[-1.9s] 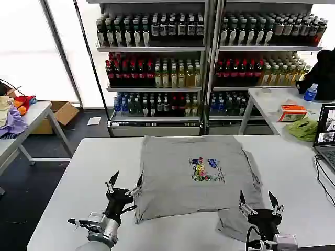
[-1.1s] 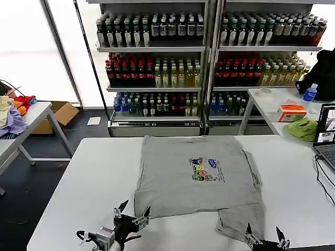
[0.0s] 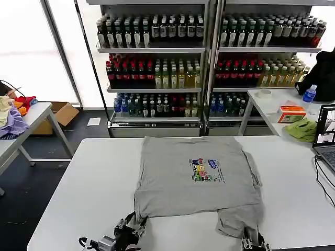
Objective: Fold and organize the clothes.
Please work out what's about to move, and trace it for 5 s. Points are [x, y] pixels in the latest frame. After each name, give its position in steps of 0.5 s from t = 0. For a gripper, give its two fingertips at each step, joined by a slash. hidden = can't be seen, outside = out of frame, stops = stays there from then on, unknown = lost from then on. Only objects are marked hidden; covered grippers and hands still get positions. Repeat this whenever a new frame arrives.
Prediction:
gray printed polo shirt: [199, 179] [199, 179] [198, 176] [198, 171] [196, 164] [194, 161] stops
robot's left gripper: [141, 220]/[141, 220] [142, 216]/[142, 216] [139, 196]/[139, 196] [140, 181]/[140, 181] [143, 170]/[143, 170] [141, 165]/[141, 165] [143, 162]/[143, 162] [133, 161]/[148, 163] [129, 161]/[145, 163] [131, 169]/[147, 171] [130, 171]/[146, 174]
robot's right gripper: [249, 238]/[249, 238] [248, 237]/[248, 237] [249, 212]/[249, 212] [249, 188]/[249, 188] [244, 168]/[244, 168] [238, 159]/[238, 159] [232, 149]/[232, 149] [222, 154]/[239, 154] [227, 158]/[245, 160] [239, 171]/[257, 174] [244, 176]/[263, 180]

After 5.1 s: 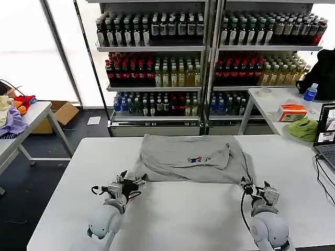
gray printed polo shirt: [193, 159] [192, 161] [192, 163] [190, 168] [185, 179] [182, 187] [181, 190] [181, 193] stops
robot's left gripper: [130, 172]/[146, 174] [141, 178]/[141, 178] [140, 179]/[140, 179] [130, 185]/[130, 185] [120, 200]/[120, 200] [116, 217]/[116, 217] [105, 220]/[125, 224] [103, 199]/[124, 202] [112, 170]/[130, 172] [120, 164]/[136, 166] [119, 165]/[134, 167]
robot's right gripper: [244, 177]/[262, 181] [250, 184]/[250, 184] [251, 188]/[251, 188] [247, 193]/[247, 193] [245, 203]/[245, 203] [246, 207]/[246, 207] [239, 210]/[261, 209] [246, 191]/[269, 193] [235, 156]/[255, 156] [217, 145]/[233, 145] [204, 142]/[219, 141]

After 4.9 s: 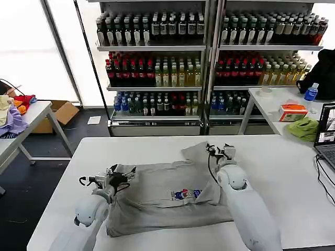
gray printed polo shirt: [181, 193] [181, 193] [181, 193] [181, 193] [180, 194] [178, 193] [176, 198] [177, 204] stops
robot's left gripper: [120, 165]/[135, 167] [117, 165]/[132, 167] [123, 167]/[125, 167] [126, 171]/[126, 171] [127, 169]/[127, 169] [125, 163]/[125, 163] [123, 174]/[123, 174] [123, 188]/[123, 188] [122, 193]/[122, 193] [116, 194]/[133, 198] [112, 190]/[131, 193]
robot's right gripper: [206, 142]/[221, 142] [199, 142]/[214, 141] [204, 145]/[206, 145] [207, 150]/[207, 150] [208, 150]/[208, 150] [214, 140]/[214, 140] [222, 160]/[222, 160] [228, 181]/[228, 181] [231, 189]/[231, 189] [222, 193]/[241, 194] [230, 184]/[250, 186]

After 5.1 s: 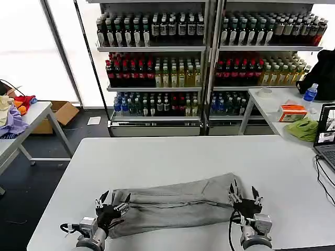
gray printed polo shirt: [178, 205] [176, 205] [174, 205] [153, 203] [99, 197] [105, 197] [113, 197] [119, 197] stops
robot's left gripper: [112, 192]/[130, 194] [120, 199]/[121, 199] [120, 201]/[120, 201] [95, 197]/[95, 197] [28, 178]/[28, 178] [74, 177]/[74, 177] [122, 179]/[122, 179] [138, 177]/[140, 177] [141, 179]/[157, 179] [137, 170]/[152, 166] [93, 176]/[111, 172]
robot's right gripper: [232, 181]/[253, 183] [236, 173]/[258, 175] [240, 166]/[263, 169] [239, 161]/[262, 163] [237, 160]/[259, 162] [244, 163]/[267, 167] [253, 172]/[276, 177] [254, 177]/[279, 182] [253, 177]/[277, 182] [246, 176]/[270, 180] [238, 172]/[260, 175]

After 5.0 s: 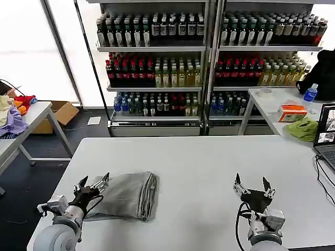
gray printed polo shirt: [121, 197] [122, 197] [122, 197] [122, 197] [107, 193] [88, 187] [96, 178] [137, 186] [155, 189] stops
robot's left gripper: [92, 176]/[109, 173] [85, 187]/[103, 184] [95, 193]/[95, 193] [98, 193]/[98, 193] [80, 181]/[80, 181] [41, 168]/[41, 168] [110, 169]/[110, 169] [165, 172]/[165, 172] [176, 168]/[193, 168] [156, 164]/[172, 165] [118, 166]/[135, 166]
robot's right gripper: [238, 172]/[260, 175] [237, 172]/[259, 175] [236, 173]/[258, 175] [236, 171]/[258, 174] [235, 171]/[257, 173] [235, 171]/[257, 173] [243, 175]/[266, 179] [246, 181]/[269, 184] [243, 183]/[265, 187] [220, 179]/[239, 182] [186, 168]/[202, 170]

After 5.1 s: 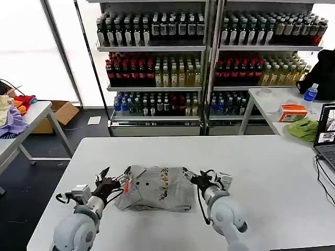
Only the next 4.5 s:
gray printed polo shirt: [155, 189] [155, 189] [161, 188] [171, 184] [181, 180] [187, 177] stops
robot's left gripper: [115, 167]/[132, 167] [100, 171]/[119, 169] [105, 171]/[123, 171] [108, 172]/[126, 172] [106, 173]/[125, 173] [108, 176]/[127, 176] [111, 181]/[129, 181] [113, 184]/[131, 183] stops
robot's right gripper: [183, 167]/[199, 170] [181, 173]/[181, 173] [189, 176]/[189, 176] [206, 163]/[206, 163] [205, 153]/[221, 152] [201, 164]/[217, 160] [189, 176]/[206, 172] [187, 185]/[203, 183] [195, 180]/[212, 178] [200, 184]/[217, 184]

